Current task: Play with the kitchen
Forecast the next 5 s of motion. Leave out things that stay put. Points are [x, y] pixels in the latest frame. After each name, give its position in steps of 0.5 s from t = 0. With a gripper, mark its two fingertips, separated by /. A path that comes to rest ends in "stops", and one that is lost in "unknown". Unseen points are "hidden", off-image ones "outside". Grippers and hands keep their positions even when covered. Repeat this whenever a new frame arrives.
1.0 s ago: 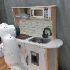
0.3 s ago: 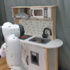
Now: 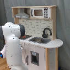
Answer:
robot gripper: [16, 46]/[21, 47] [17, 45]/[21, 46] [18, 45]/[20, 46] [18, 45]/[20, 47] [18, 45]/[20, 47] [18, 45]/[20, 47] [18, 45]/[20, 47] [19, 45]/[19, 47] [19, 44]/[20, 47] [19, 44]/[20, 48] [19, 43]/[20, 48]

